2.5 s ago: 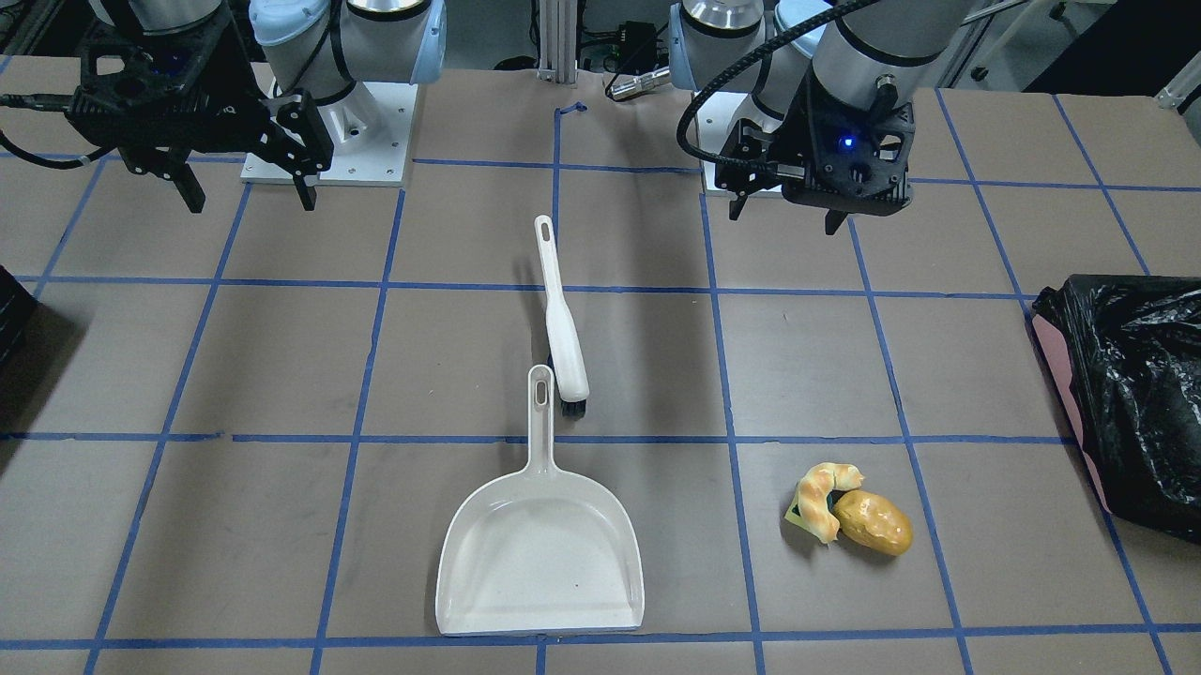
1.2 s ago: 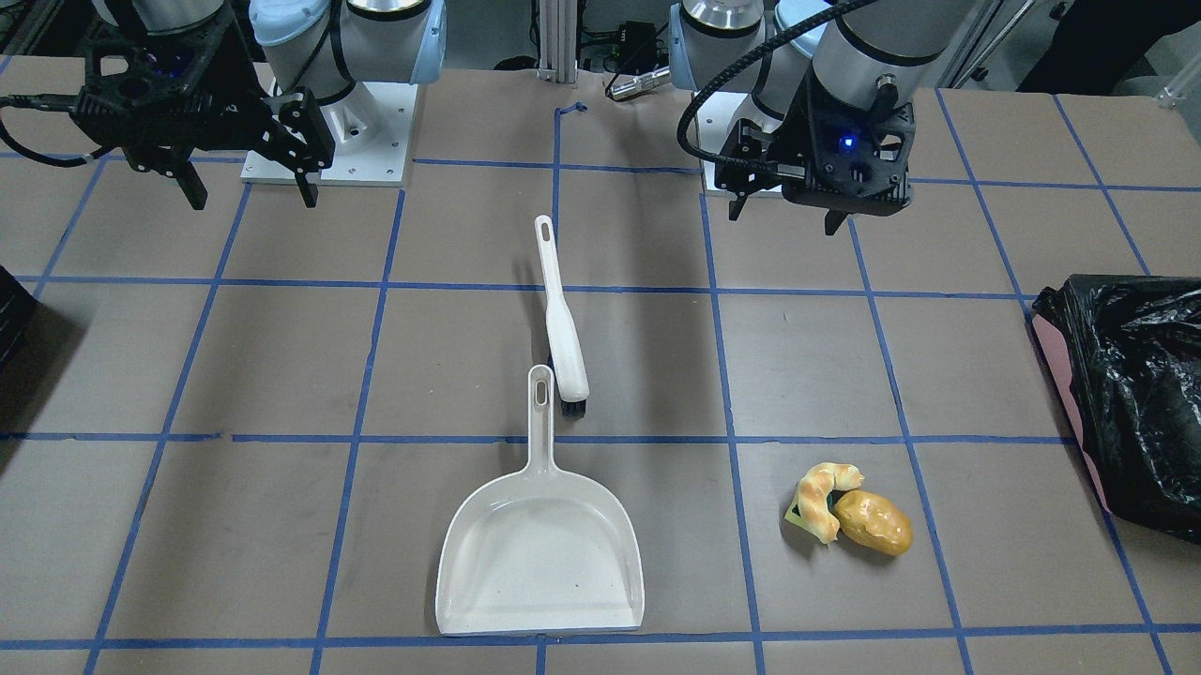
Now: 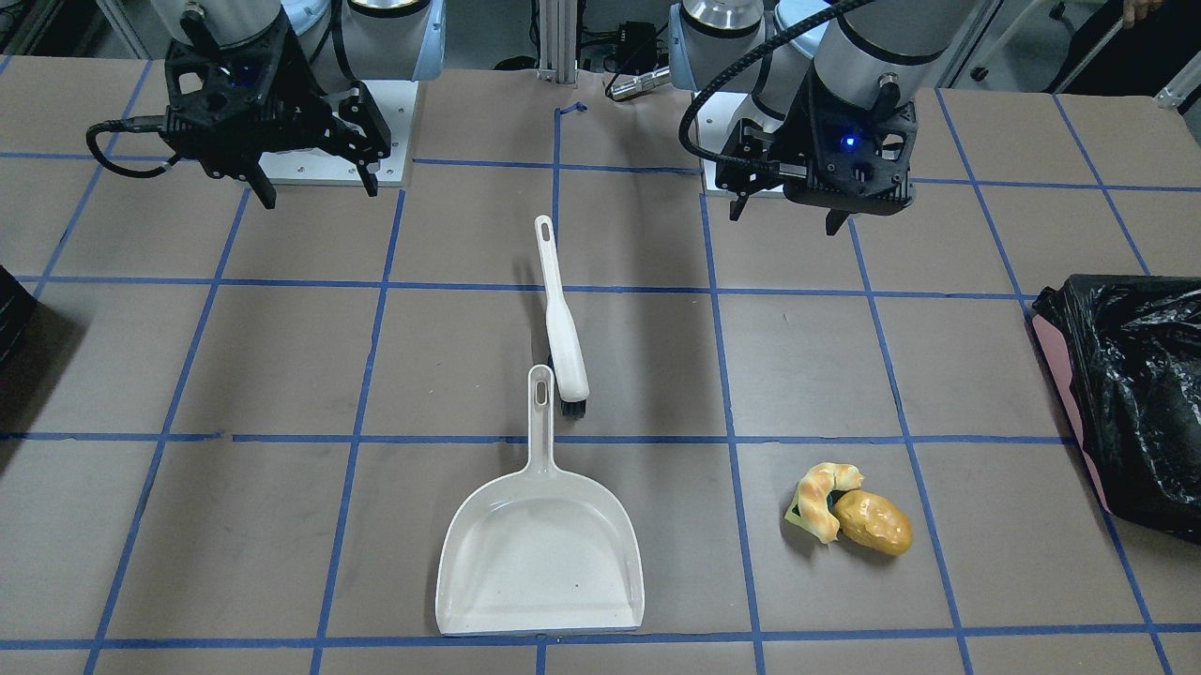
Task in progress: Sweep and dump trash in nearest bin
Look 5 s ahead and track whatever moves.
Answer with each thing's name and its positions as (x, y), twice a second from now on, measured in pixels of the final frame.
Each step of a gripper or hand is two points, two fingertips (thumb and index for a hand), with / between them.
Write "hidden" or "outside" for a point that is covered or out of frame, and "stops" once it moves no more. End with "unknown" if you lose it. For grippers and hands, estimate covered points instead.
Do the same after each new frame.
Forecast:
white dustpan: (540, 536) (540, 536) (540, 536) (540, 536) (540, 536) (540, 536) (540, 536) (539, 536) (536, 536) (532, 536) (588, 507)
human hand: (1135, 17)/(1128, 26) (1131, 52)/(1121, 60) (1128, 84)/(1115, 92) outside (1128, 81)/(1115, 88) (1119, 79)/(1104, 86) (1102, 77)/(1085, 83) (1092, 75)/(1073, 81) outside outside outside
robot's left gripper: (823, 230)/(736, 217) (823, 230)/(736, 217) (823, 230)/(736, 217) (815, 256)/(729, 243) (784, 333)/(698, 318) (696, 412)/(610, 401) (607, 440)/(528, 433) (570, 420)/(498, 417) (555, 414)/(511, 412) (555, 410)/(529, 409) (620, 398)/(594, 389)
robot's right gripper: (373, 194)/(279, 203) (451, 200)/(365, 207) (520, 219)/(444, 224) (563, 237)/(494, 246) (572, 249)/(509, 259) (584, 251)/(524, 263) (582, 255)/(525, 266) (581, 256)/(526, 266) (578, 258)/(529, 267) stops

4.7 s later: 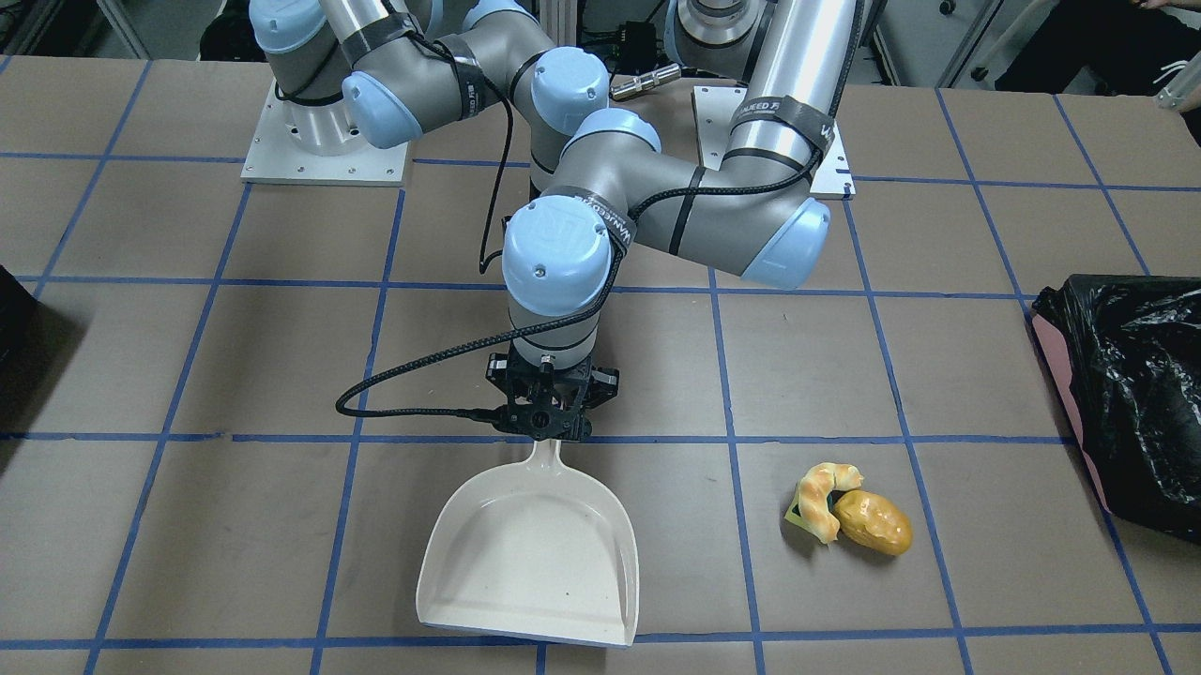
white hand brush: hidden hidden (577, 331) (566, 341) (573, 372) (606, 435) (639, 497) (689, 505) (709, 507) (711, 500) (728, 482)
white dustpan: (531, 536) (627, 487) (726, 437) (867, 388) (960, 375) (981, 416) (1002, 458) (999, 482) (985, 499) (971, 507) (969, 507)
robot's left gripper: (568, 409)/(541, 405) (667, 384)/(641, 371) (827, 322)/(802, 303) (1010, 286)/(989, 263) (1127, 336)/(1113, 310) (1149, 416)/(1141, 390) (1144, 461)/(1137, 436) (1143, 484)/(1135, 458) (1123, 494)/(1113, 468) (1108, 498)/(1098, 472) (1104, 498)/(1093, 472)
robot's right gripper: (577, 260)/(529, 269) (564, 267)/(545, 270) (565, 267)/(548, 270) (561, 270)/(543, 273) (555, 282)/(534, 284) (579, 347)/(558, 349) (614, 403)/(594, 406) (664, 427)/(645, 432) (696, 427)/(678, 430) (713, 420)/(693, 415) (746, 403)/(727, 396)

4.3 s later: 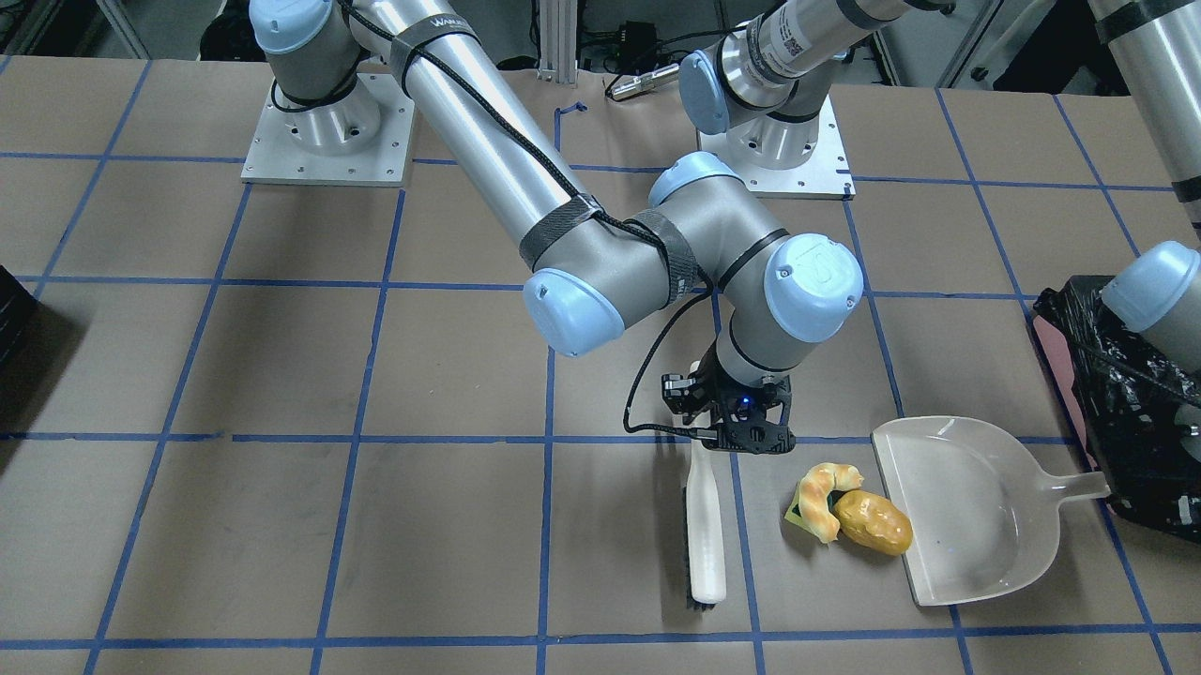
white hand brush: (704, 508) (721, 490) (738, 472) (763, 465) (795, 469) (832, 465) (871, 455) (886, 432) (898, 409) (884, 400) (835, 412)
pale croissant: (822, 499) (822, 499) (822, 499) (829, 500) (844, 502) (871, 502) (907, 502) (936, 492) (964, 481) (980, 474) (981, 473)
golden-brown potato: (874, 523) (874, 523) (874, 523) (880, 525) (891, 527) (909, 536) (933, 548) (939, 551) (943, 554) stops
yellow-green sponge: (809, 510) (809, 510) (809, 510) hidden hidden hidden hidden hidden hidden (932, 461) (932, 460)
robot's right gripper: (704, 424)/(685, 422) (732, 409)/(713, 403) (764, 393)/(745, 387) (785, 393)/(766, 387) (796, 398)/(777, 395) (832, 404)/(813, 402) (870, 387)/(850, 386) (901, 359)/(880, 359) (923, 333)/(902, 333) (892, 324)/(872, 324) (876, 317)/(856, 315)

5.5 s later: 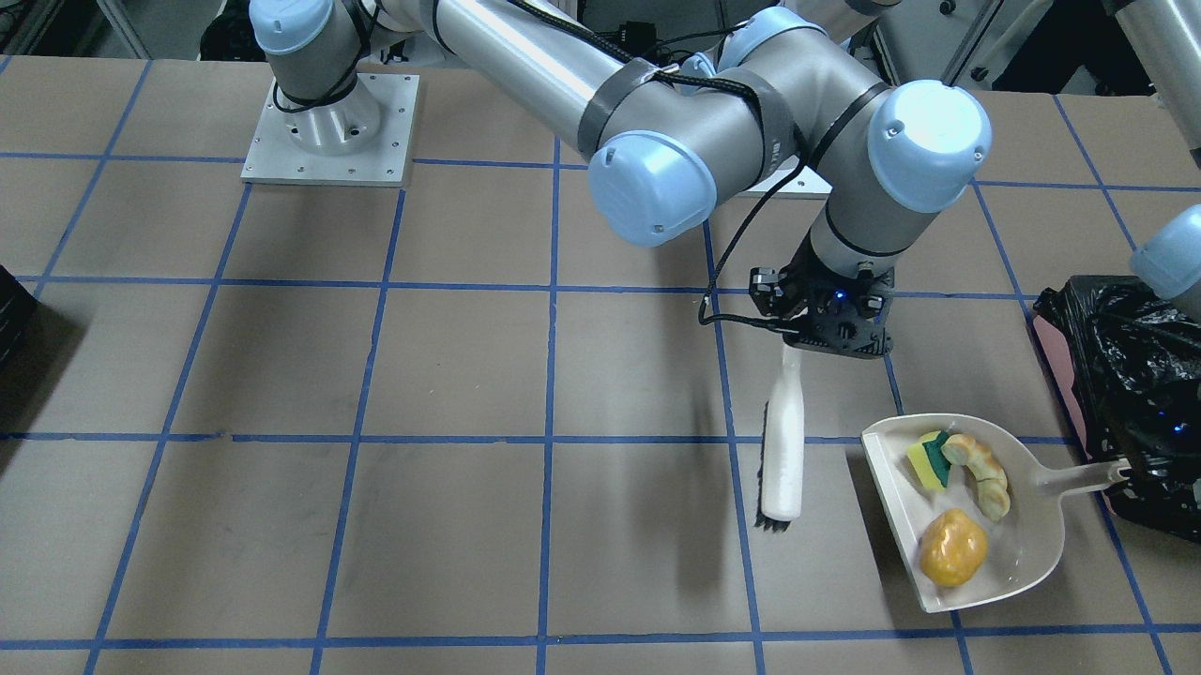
white hand brush: (784, 424) (685, 418) (609, 406) (578, 383) (547, 360) (537, 357) (532, 358) (544, 352) (543, 346) (540, 341) (539, 335)
white dustpan: (972, 506) (1058, 428) (1115, 377) hidden hidden hidden hidden (1194, 349) (1163, 418) (1118, 499) (1030, 549)
pale croissant: (981, 472) (1062, 393) (1125, 332) (1156, 304) (1187, 276) (1156, 305) (1114, 344) (1111, 347) (1111, 347) (1111, 347) hidden
golden-brown potato: (953, 547) (1052, 466) (1117, 412) hidden hidden hidden (1171, 463) (1171, 463) hidden hidden (1171, 463)
yellow-green sponge: (931, 459) (1018, 388) (1092, 337) (1140, 325) (1188, 313) (1189, 339) (1181, 372) (1180, 375) (1180, 375) (1180, 375) hidden
robot's left gripper: (1109, 489)/(1096, 464) (1163, 409)/(1148, 384) outside outside outside outside outside outside outside outside (1129, 420)/(1094, 402)
robot's right gripper: (800, 332)/(778, 329) (694, 337)/(670, 333) (615, 313)/(592, 312) (579, 288)/(557, 287) (563, 275)/(541, 274) (549, 279)/(528, 279) (549, 284)/(529, 284) (556, 283)/(537, 282) (556, 277)/(537, 277) stops

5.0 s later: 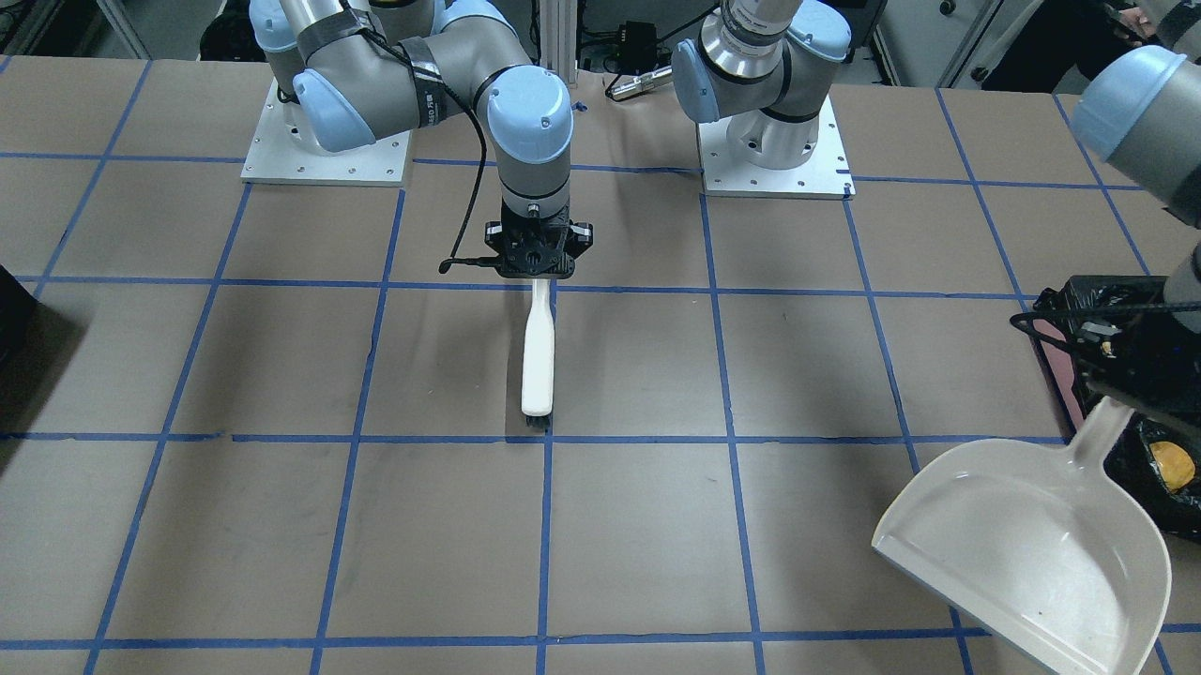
white dustpan: (1034, 547) (942, 577) (849, 604) (740, 614) (639, 620) (591, 600) (542, 581) (534, 567) (526, 553) (518, 542) (521, 542)
robot's left gripper: (1135, 419)/(1101, 401) (999, 448)/(966, 436) (872, 464)/(841, 458) (755, 485)/(727, 481) (660, 488)/(631, 484) (593, 474)/(566, 471) (573, 454)/(547, 451) (566, 439)/(540, 436) (550, 426)/(524, 424) stops
robot's right gripper: (550, 272)/(532, 271) (554, 269)/(536, 268) (555, 267)/(538, 267) (563, 267)/(530, 266) (568, 267)/(527, 265) (573, 265)/(512, 263) (553, 265)/(480, 265) (489, 262)/(410, 262) (404, 269)/(320, 267) (289, 258)/(190, 253) (288, 263)/(186, 247)

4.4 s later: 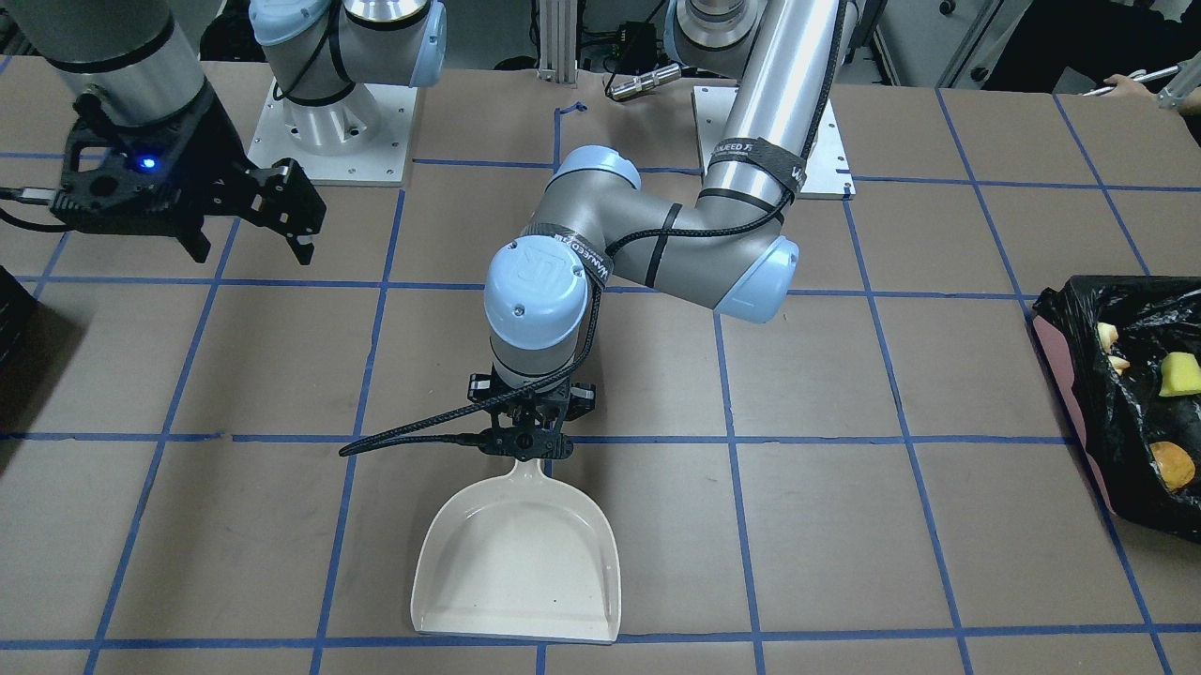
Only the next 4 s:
human hand: (1117, 79)/(1103, 86) (1120, 76)/(1106, 85) (1124, 73)/(1109, 83) (1131, 70)/(1117, 82) (1141, 67)/(1128, 80) (1145, 67)/(1132, 79) (1149, 67)/(1136, 77) outside outside
robot's left gripper: (545, 420)/(519, 418) (549, 417)/(523, 414) (556, 420)/(530, 417) (581, 414)/(514, 408) (639, 390)/(562, 385) (700, 302)/(616, 295) (740, 199)/(655, 193) (827, 214)/(738, 208) (859, 216)/(768, 209)
robot's right gripper: (303, 260)/(207, 256) (277, 261)/(175, 246) (329, 268)/(227, 253) (333, 268)/(231, 255) (333, 267)/(232, 254) (332, 266)/(230, 253) (339, 261)/(237, 249) stops

